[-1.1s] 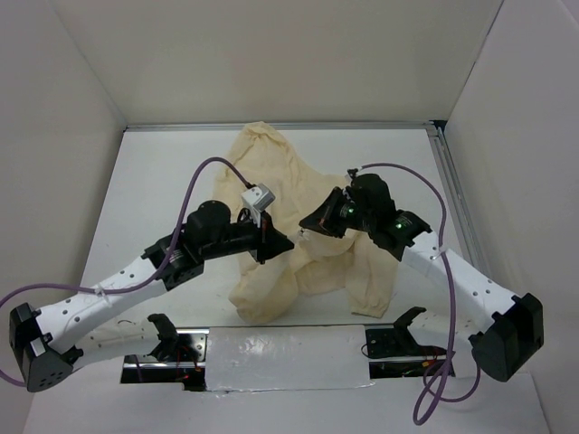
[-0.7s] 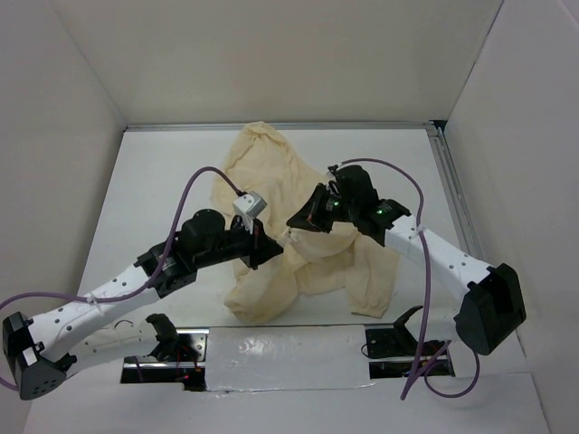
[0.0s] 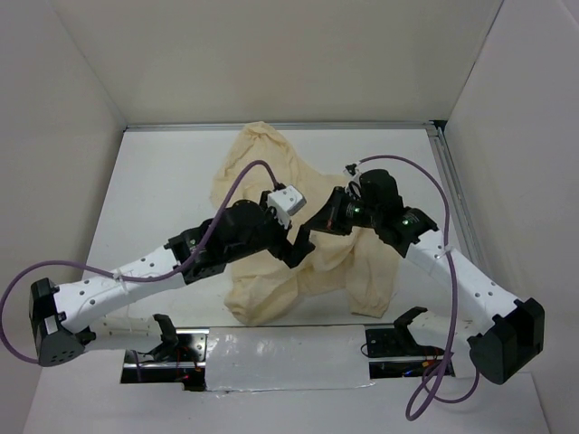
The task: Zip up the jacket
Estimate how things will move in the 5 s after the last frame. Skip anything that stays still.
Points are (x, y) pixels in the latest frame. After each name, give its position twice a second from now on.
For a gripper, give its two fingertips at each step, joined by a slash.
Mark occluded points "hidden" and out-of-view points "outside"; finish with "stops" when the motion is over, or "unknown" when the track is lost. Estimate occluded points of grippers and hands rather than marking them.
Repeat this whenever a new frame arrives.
cream hooded jacket: (301, 227) (301, 227) (301, 227) (302, 227) (305, 228) (322, 235) (325, 231) stops
robot's left gripper: (292, 221)/(315, 245) (296, 220)/(313, 247) (302, 221)/(316, 240) (310, 226)/(310, 226) (300, 229)/(300, 229) (292, 255)/(292, 255) (285, 277)/(285, 277) (270, 286)/(290, 303) (252, 169)/(275, 166) (264, 158)/(286, 159) (289, 164)/(289, 164)
robot's right gripper: (306, 224)/(306, 224) (309, 216)/(309, 216) (309, 216)/(309, 216) (311, 218)/(311, 218) (310, 216)/(310, 216) (326, 151)/(326, 151) (325, 111)/(325, 111) (342, 124)/(363, 135) (372, 152)/(396, 160) (353, 172)/(375, 176) (360, 174)/(362, 174)

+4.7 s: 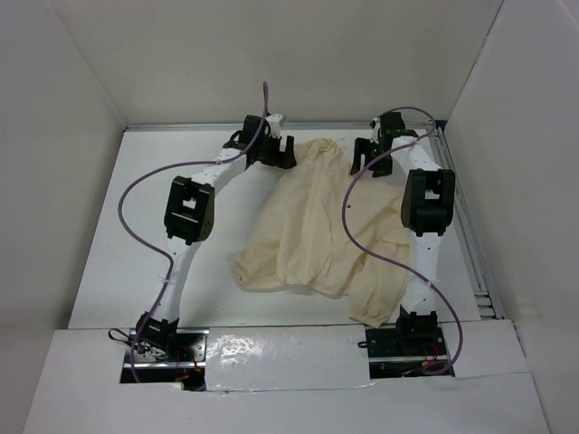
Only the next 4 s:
cream hooded jacket: (327, 231) (327, 231) (326, 174) (206, 151) (194, 202) (227, 235) (238, 241) (244, 237) (265, 231)
robot's left gripper: (274, 159)/(294, 164) (287, 158)/(287, 158) (240, 79)/(240, 79) (95, 38)/(95, 38) (210, 19)/(210, 19) (265, 153)/(287, 160) (207, 171)/(233, 167) (206, 217)/(228, 207) (216, 204)/(237, 194)
robot's right gripper: (352, 174)/(372, 177) (363, 173)/(363, 173) (394, 115)/(394, 115) (490, 118)/(490, 118) (390, 124)/(390, 124) (332, 183)/(352, 184) (295, 234)/(319, 235) (329, 243)/(329, 243) (354, 223)/(382, 232)

